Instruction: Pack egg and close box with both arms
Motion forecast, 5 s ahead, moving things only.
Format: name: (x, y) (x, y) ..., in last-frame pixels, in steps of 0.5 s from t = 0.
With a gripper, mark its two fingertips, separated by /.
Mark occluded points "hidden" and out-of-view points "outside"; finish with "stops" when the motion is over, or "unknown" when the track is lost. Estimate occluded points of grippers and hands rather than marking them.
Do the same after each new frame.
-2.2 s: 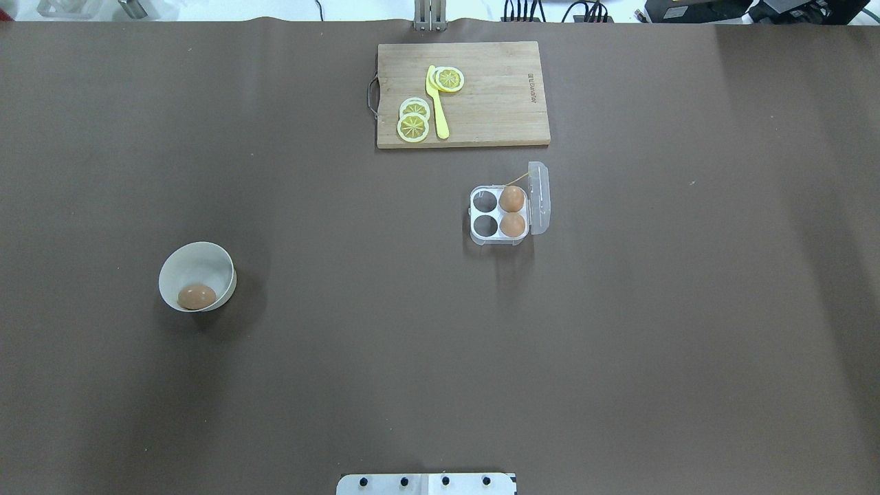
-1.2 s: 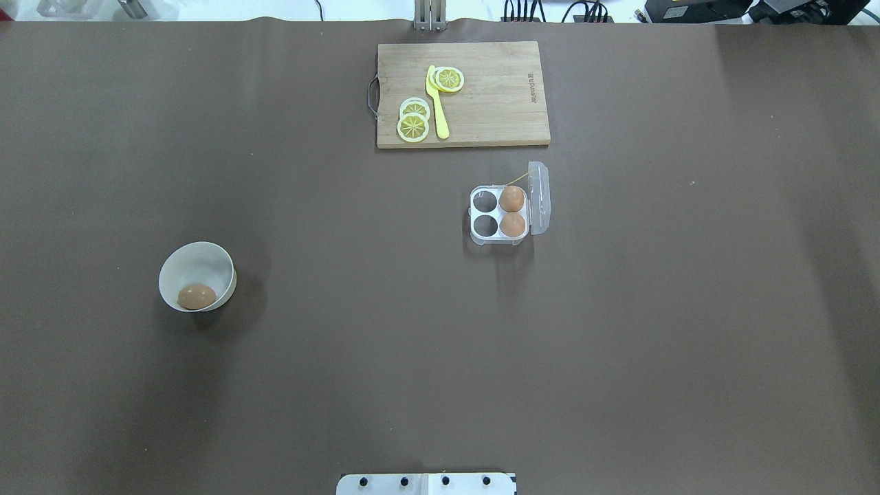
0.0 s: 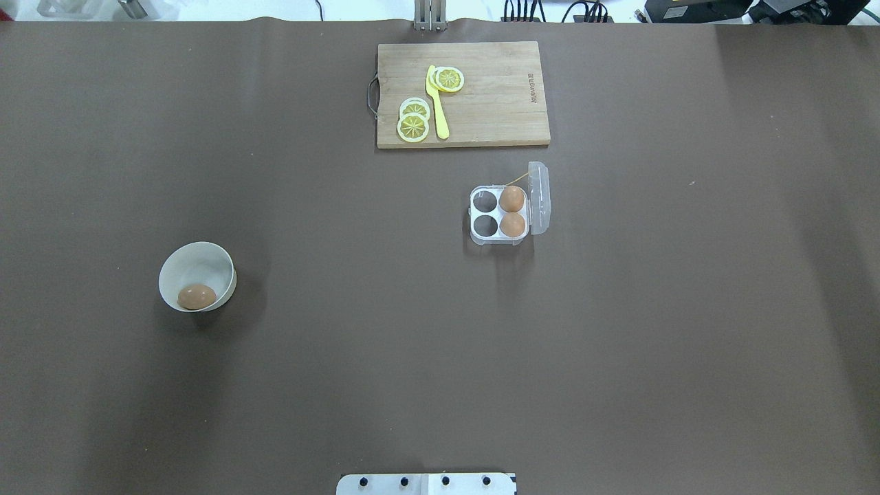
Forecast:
robot's left gripper: outside outside outside outside/(16, 209) (83, 187)/(97, 225) (151, 228)/(157, 266) (178, 248)/(184, 286) (190, 264)/(196, 300) (190, 268)/(197, 302) (191, 273)/(198, 307) (194, 280)/(200, 307)

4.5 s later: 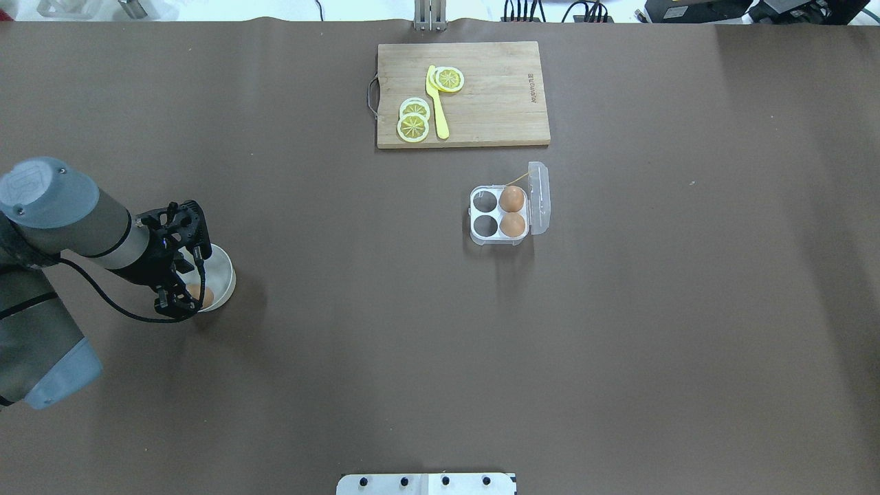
brown egg: (197, 296) (195, 293) (196, 287) (249, 239) (318, 199) (398, 198) (453, 211) (485, 221) (499, 217) (500, 210) hidden
robot's left gripper: (191, 272)/(198, 306) (193, 279)/(200, 308) (195, 281)/(202, 302) (242, 231)/(254, 251) (323, 184)/(341, 201) (408, 190)/(427, 206) (451, 205)/(472, 222) (477, 214)/(497, 230) (490, 209)/(510, 225) (490, 204)/(510, 220) (484, 194)/(515, 220)

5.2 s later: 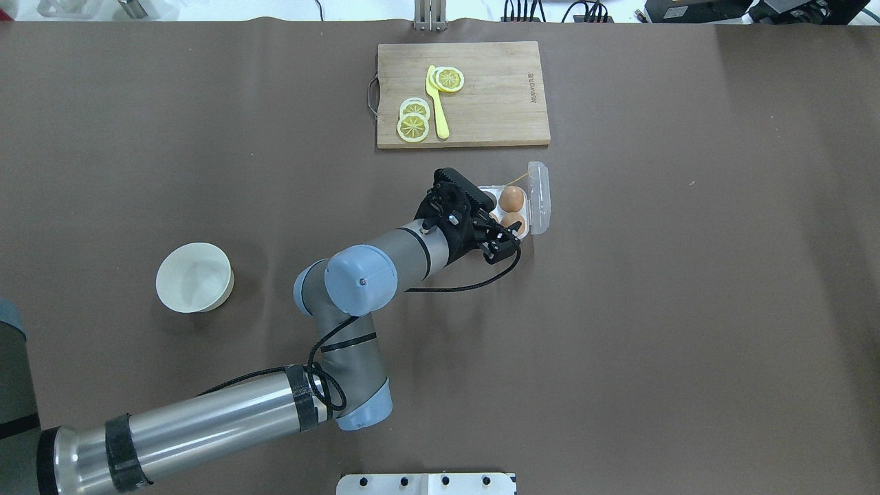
robot's left gripper: (480, 192)/(517, 222) (475, 175)/(515, 199) (382, 132)/(401, 138) (197, 125)/(209, 125) outside/(46, 135) outside outside outside outside outside outside
robot's right gripper: outside outside outside outside (777, 155)/(823, 152) (649, 174)/(686, 177) (580, 200)/(582, 200) (533, 196)/(533, 196) (512, 186)/(512, 186) (590, 144)/(590, 144) (796, 143)/(796, 143)

